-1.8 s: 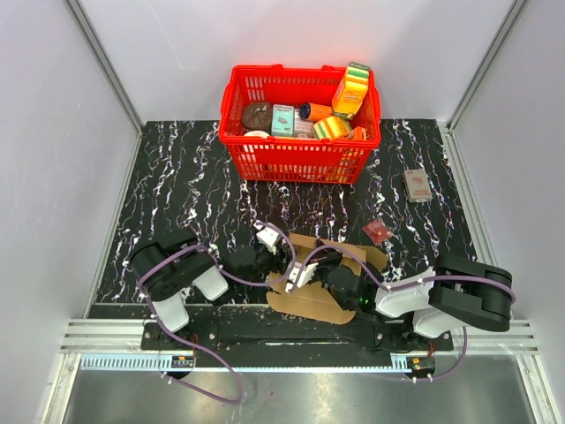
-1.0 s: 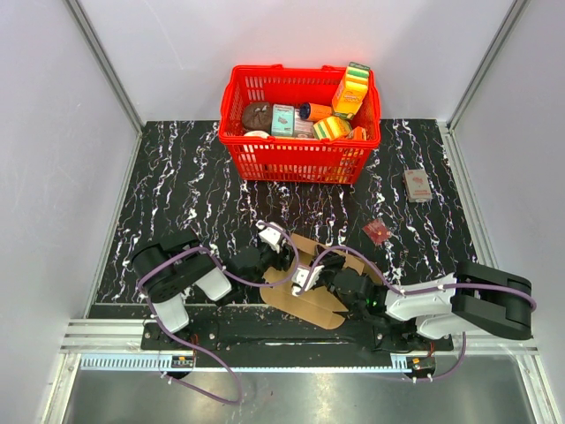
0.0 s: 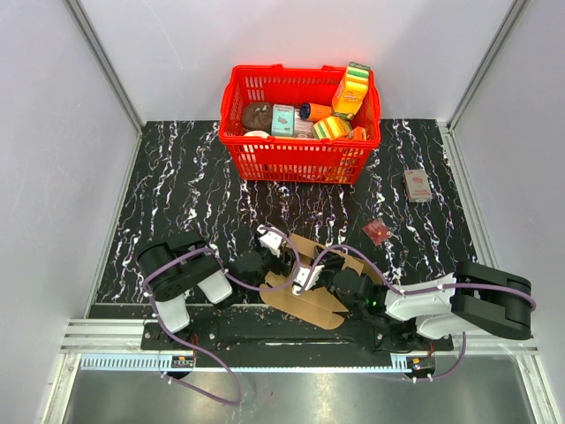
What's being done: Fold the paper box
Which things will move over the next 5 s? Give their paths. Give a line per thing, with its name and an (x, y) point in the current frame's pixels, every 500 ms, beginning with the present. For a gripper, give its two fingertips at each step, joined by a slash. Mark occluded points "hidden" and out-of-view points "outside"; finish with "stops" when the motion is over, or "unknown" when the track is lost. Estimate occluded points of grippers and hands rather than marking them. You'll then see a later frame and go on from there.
right gripper: (313, 257)/(319, 248) (313, 257)/(319, 248) (313, 257)/(318, 248) (312, 257)/(317, 249) (311, 259)/(316, 250) (313, 261)/(315, 252) (317, 259)/(317, 249) (322, 250)/(319, 239) (310, 255)/(308, 249) stops

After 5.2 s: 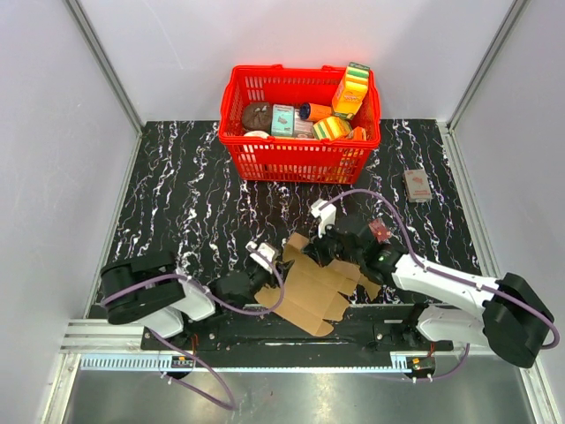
left gripper: (288, 260)/(292, 264) (279, 262)/(282, 273) (271, 264)/(272, 282) (266, 264)/(266, 288) (267, 264)/(265, 288) (266, 264)/(265, 288) (266, 265)/(265, 289) (266, 266)/(266, 289) (264, 266)/(265, 289) (260, 256)/(261, 278) (269, 243)/(269, 263)
right gripper: (305, 254)/(303, 249) (314, 253)/(310, 244) (322, 251)/(317, 239) (327, 248)/(322, 234) (322, 246)/(317, 233) (313, 248)/(306, 238) (312, 251)/(303, 242) (311, 254)/(301, 245) (312, 254)/(302, 246) (326, 247)/(318, 234) (343, 247)/(337, 230)

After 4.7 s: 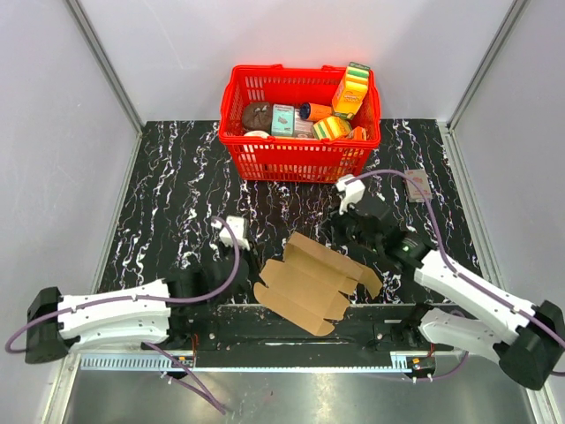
brown cardboard box: (314, 284) (314, 284) (314, 284) (314, 284) (314, 284) (312, 284) (305, 286) (298, 288) (292, 287) (288, 286) (288, 285)
left gripper: (257, 246)/(258, 269) (279, 239)/(278, 257) (302, 232)/(299, 244) (324, 225)/(319, 232) (330, 221)/(325, 229) (329, 227)/(322, 235) (316, 243)/(310, 249) (302, 246)/(298, 253) (291, 246)/(288, 252) (280, 247)/(278, 253) (277, 252)/(275, 257)
right gripper: (336, 241)/(330, 223) (349, 252)/(344, 237) (362, 263)/(357, 251) (375, 274)/(370, 266) (370, 278)/(366, 270) (363, 278)/(360, 270) (352, 273)/(349, 265) (343, 267)/(340, 260) (332, 260)/(329, 253) (328, 258)/(325, 250) (333, 263)/(332, 254)

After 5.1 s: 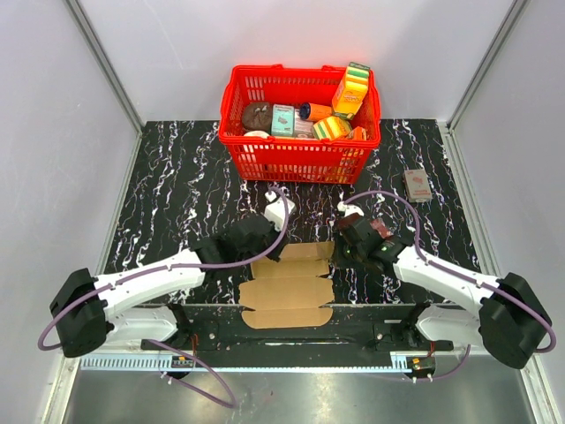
left gripper: (279, 255)/(277, 261) (280, 259)/(278, 265) (281, 263)/(279, 269) (282, 267)/(279, 273) (282, 268)/(280, 274) stops
right gripper: (334, 263)/(333, 254) (334, 265)/(332, 255) (334, 267)/(332, 256) (333, 268)/(331, 257) (329, 271)/(328, 259) (324, 273)/(324, 261) (321, 273)/(321, 261) (322, 270)/(321, 258) (330, 264)/(328, 252) (338, 257)/(334, 245) (342, 252)/(339, 243)

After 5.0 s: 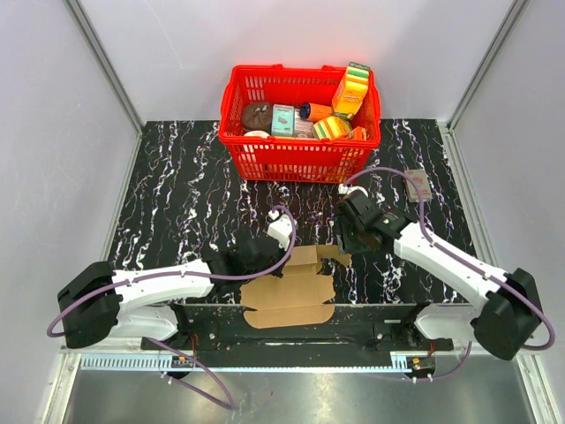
brown cardboard box: (290, 285) (290, 285) (289, 285) (288, 285) (287, 283) (279, 275) (272, 267) (271, 260) (278, 256) stops
left gripper: (283, 271)/(281, 277) (283, 271)/(281, 277) (283, 271)/(281, 277) (283, 271)/(280, 277) (282, 271)/(280, 277) (281, 274)/(278, 279) (279, 276)/(276, 282) (279, 275)/(274, 285) (276, 258)/(265, 280) (234, 230)/(240, 250) (156, 206)/(210, 208)
right gripper: (342, 253)/(339, 243) (342, 250)/(341, 242) (342, 253)/(339, 245) (339, 253)/(337, 244) (335, 252)/(333, 243) (329, 249)/(328, 241) (323, 246)/(322, 239) (323, 244)/(321, 236) (336, 238)/(334, 226) (354, 220)/(354, 199) (386, 199)/(394, 181)

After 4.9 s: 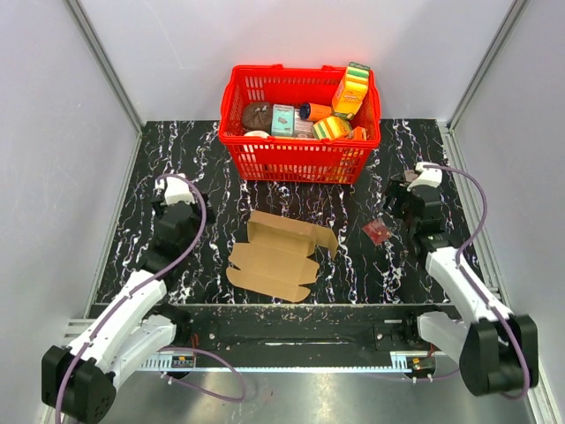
left gripper: (156, 202)/(211, 206) (155, 218)/(204, 215) stops
right gripper: (386, 198)/(394, 179) (389, 204)/(396, 187) (389, 207)/(395, 191) stops

